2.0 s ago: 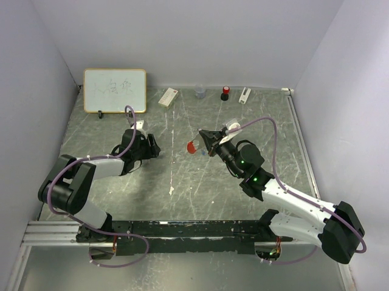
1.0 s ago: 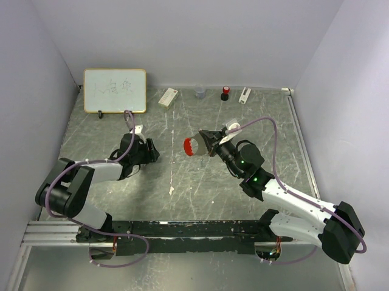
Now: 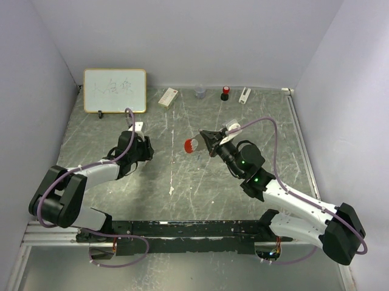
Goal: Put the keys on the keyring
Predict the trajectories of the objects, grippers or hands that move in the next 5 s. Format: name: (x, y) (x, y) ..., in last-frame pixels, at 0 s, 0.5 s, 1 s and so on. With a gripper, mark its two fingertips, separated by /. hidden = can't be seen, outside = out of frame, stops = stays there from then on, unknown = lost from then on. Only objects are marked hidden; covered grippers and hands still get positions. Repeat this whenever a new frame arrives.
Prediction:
key with blue tag: (199, 157) (201, 160) (203, 162) (201, 162) (199, 162) (208, 160) (207, 157) (208, 158) (206, 159) stops
key with red tag: hidden hidden (152, 155) hidden hidden hidden (161, 162) hidden hidden hidden hidden
robot's left gripper: (145, 151)/(153, 151) (144, 155)/(152, 155) (145, 158)/(152, 159) (150, 158)/(157, 159) (155, 161)/(162, 160) (159, 164)/(166, 163) (153, 160)/(161, 160) (156, 156)/(164, 157) (157, 154)/(164, 156) stops

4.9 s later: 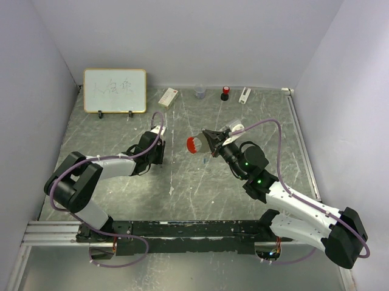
metal keyring holder with red handle: (198, 144) (197, 144) (197, 144) (197, 147) (192, 158) (187, 164) (186, 161) (185, 157) (183, 155) stops
key with blue tag: (205, 161) (202, 161) (201, 160) (205, 159) (199, 167) (190, 173) (188, 170) (192, 164) (195, 163) (192, 167) (189, 169)
key with red tag: hidden hidden hidden hidden (176, 133) (180, 134) (182, 137) stops
robot's left gripper: (159, 154)/(163, 156) (159, 155)/(163, 156) (161, 156)/(161, 156) (163, 148)/(163, 148) (172, 138)/(172, 138) (180, 139)/(180, 139) (180, 143)/(180, 143) (183, 145)/(183, 145) stops
robot's right gripper: (204, 130)/(205, 130) (204, 130)/(205, 130) (204, 130)/(205, 130) (203, 133)/(203, 133) (195, 147)/(195, 146) (190, 150)/(190, 149) (189, 144)/(190, 143) (188, 139)/(189, 138) stops

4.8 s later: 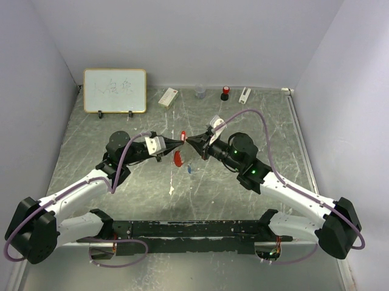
metal keyring holder with red handle: (180, 156) (181, 153) (181, 153) (182, 153) (181, 152) (182, 152) (182, 152) (182, 153) (183, 156) (181, 154) (185, 149)
key with blue tag: (189, 170) (189, 167) (192, 161) (191, 165) (191, 161) (190, 166) (190, 164) (190, 166) (191, 169) (191, 166) (185, 166)
robot's right gripper: (187, 139)/(187, 138) (186, 140)/(186, 139) (186, 140)/(186, 139) (185, 140)/(186, 139) (185, 137)/(186, 137) (185, 140)/(186, 139) (184, 141)/(185, 140) (185, 144)/(186, 143) (185, 144)/(186, 143) (187, 142)/(192, 138) (197, 143)/(202, 138)

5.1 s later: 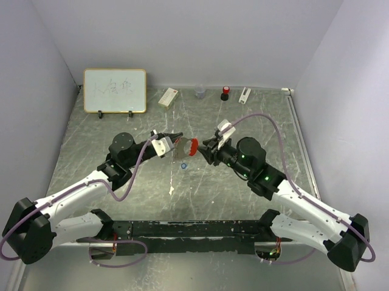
metal keyring holder with red handle: (187, 147) (185, 152) (187, 153) (190, 154) (189, 155) (186, 156) (188, 155) (192, 156) (187, 156) (192, 156) (191, 155)
key with blue tag: (184, 165) (179, 160) (183, 163) (188, 166) (182, 165) (175, 163) (178, 163) (188, 168) (180, 159) (185, 162) (187, 162)
key with red tag: (177, 141) hidden hidden hidden hidden (181, 137) (180, 135) (180, 133) (180, 134) (185, 140) (186, 143)
robot's left gripper: (183, 134)/(183, 134) (186, 136)/(186, 136) (185, 138)/(185, 138) (185, 139)/(185, 139) (186, 139)/(186, 139) (187, 139)/(187, 139) (188, 139)/(188, 139) (188, 138)/(188, 138) (190, 137)/(190, 137) (191, 137)/(191, 137) (193, 137)/(193, 137)
robot's right gripper: (197, 147)/(202, 142) (191, 145)/(196, 138) (191, 142)/(195, 137) (190, 140)/(192, 136) (188, 141)/(190, 137) (187, 140)/(188, 137) (186, 140)/(186, 137) (186, 138)/(187, 137) (189, 136)/(190, 135) (191, 135)/(192, 134) (193, 139)/(193, 138)

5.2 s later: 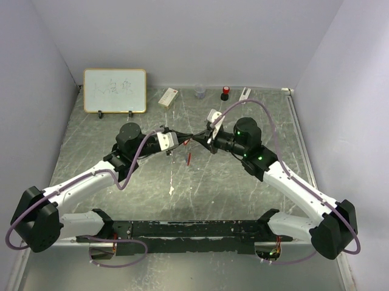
metal keyring holder with red handle: (188, 155) (194, 157) (193, 159) (191, 162) (186, 168) (176, 172) (181, 164) (188, 158) (193, 159) (197, 155) (202, 161)
key with blue tag: (186, 160) (188, 167) (188, 167) (190, 165) (184, 172) (170, 189) (181, 171) (192, 154) (194, 157) stops
key with red tag: (185, 142) hidden hidden (184, 147) (174, 166) (169, 210) (171, 217) stops
robot's left gripper: (194, 137)/(194, 137) (194, 138)/(194, 138) (194, 138)/(194, 138) (195, 138)/(195, 138) (190, 122)/(190, 122) (176, 108)/(176, 108) (172, 124)/(172, 124) (172, 139)/(172, 139) (178, 163)/(178, 163) (178, 177)/(178, 178) (173, 166)/(175, 167)
robot's right gripper: (192, 138)/(192, 137) (190, 141)/(191, 140) (190, 143)/(191, 142) (191, 144)/(192, 143) (183, 155)/(183, 154) (180, 155)/(180, 154) (184, 146)/(184, 145) (192, 146)/(192, 146) (199, 143)/(200, 143) (205, 143)/(206, 143) (202, 152)/(212, 147)

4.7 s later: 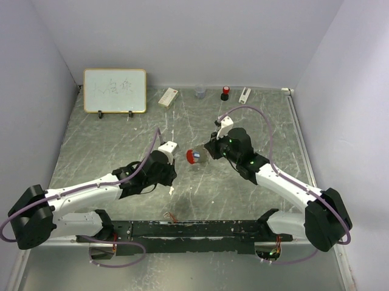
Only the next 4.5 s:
metal keyring holder with red handle: (197, 155) (207, 167) (202, 179) stops
key with red tag: (171, 217) (171, 217) (171, 217) hidden hidden hidden hidden hidden hidden (162, 153)
robot's left gripper: (176, 174)/(176, 175) (165, 157)/(174, 159) (157, 152)/(169, 153) (150, 155)/(162, 155) (147, 158)/(159, 158) (147, 159)/(158, 159) (148, 159)/(159, 160) (149, 152)/(160, 152) (153, 159)/(163, 160) (159, 163)/(169, 164)
robot's right gripper: (205, 145)/(206, 145) (197, 156)/(207, 150) (183, 174)/(194, 165) (171, 218)/(181, 206) (166, 218)/(176, 206) (165, 222)/(173, 213) (169, 205)/(172, 202) (163, 165)/(174, 157) (187, 172)/(197, 167) (193, 184)/(199, 181)

